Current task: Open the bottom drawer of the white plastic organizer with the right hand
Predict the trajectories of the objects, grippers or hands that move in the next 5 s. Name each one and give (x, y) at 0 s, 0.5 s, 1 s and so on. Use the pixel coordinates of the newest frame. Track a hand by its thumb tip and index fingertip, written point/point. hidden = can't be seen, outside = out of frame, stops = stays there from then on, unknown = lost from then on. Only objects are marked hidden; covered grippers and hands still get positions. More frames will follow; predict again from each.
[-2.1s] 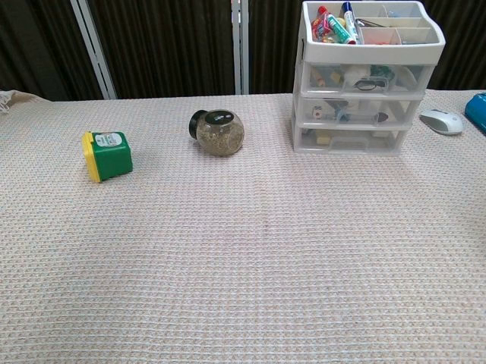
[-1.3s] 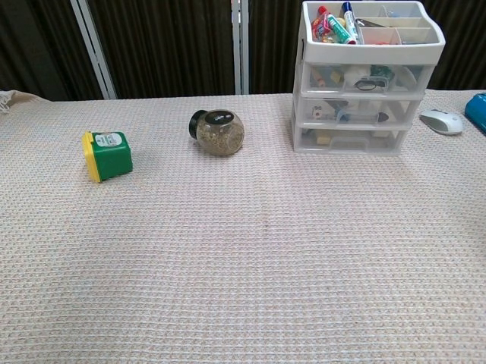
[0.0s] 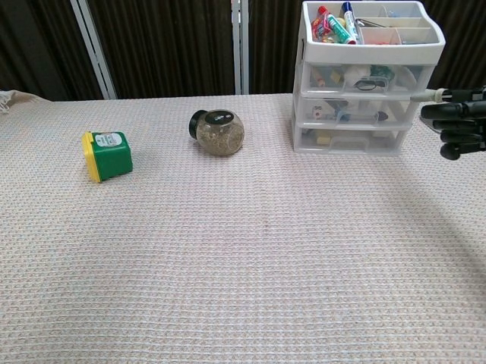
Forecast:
white plastic organizer: (362, 76) (362, 76) (362, 76) (362, 76) (360, 76) (356, 75) (351, 79) (349, 81) stops
clear plastic drawer with a die: (354, 106) (354, 106) (354, 106) (354, 106) (352, 106) (348, 105) (342, 109) (342, 118) (345, 123) stops
small white cone: (363, 108) (363, 108) (363, 108) (363, 108) (360, 107) (356, 106) (351, 111) (352, 118) (354, 121) stops
right robot hand: (412, 98)/(422, 112) (382, 116)/(386, 126) (356, 121)/(356, 129) (347, 119)/(346, 126) (342, 117)/(339, 124) (335, 114)/(329, 120) (330, 121)/(324, 127) (336, 130)/(328, 138) (353, 116)/(346, 135) (373, 88)/(370, 123) (384, 95)/(394, 133)

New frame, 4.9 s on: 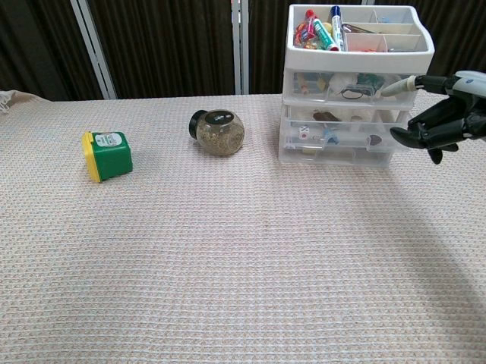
clear plastic drawer with a die: (345, 125) (345, 125) (345, 125) (346, 128) (348, 138) (350, 153) stops
small white cone: (355, 124) (355, 124) (355, 124) (356, 127) (358, 136) (361, 148) stops
right robot hand: (382, 93)/(391, 131) (393, 103)/(406, 139) (394, 111)/(404, 145) (396, 126)/(405, 151) (399, 144)/(408, 156) (404, 161)/(417, 174) (400, 148)/(417, 172) (392, 98)/(406, 140) (376, 114)/(388, 149) (366, 122)/(375, 150) (361, 131)/(369, 157)

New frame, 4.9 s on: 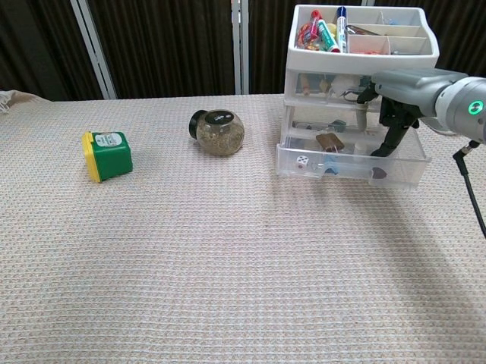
small white cone: (360, 151) (360, 151) (360, 151) (360, 150) (361, 150) (368, 135) (431, 111) hidden hidden (483, 236) (477, 235)
right robot hand: (362, 130)/(371, 156) (356, 135)/(364, 160) (353, 141)/(359, 160) (357, 142)/(360, 156) (361, 141)/(364, 154) (369, 126)/(371, 140) (433, 101)/(434, 117) outside outside (484, 225)/(484, 240) outside

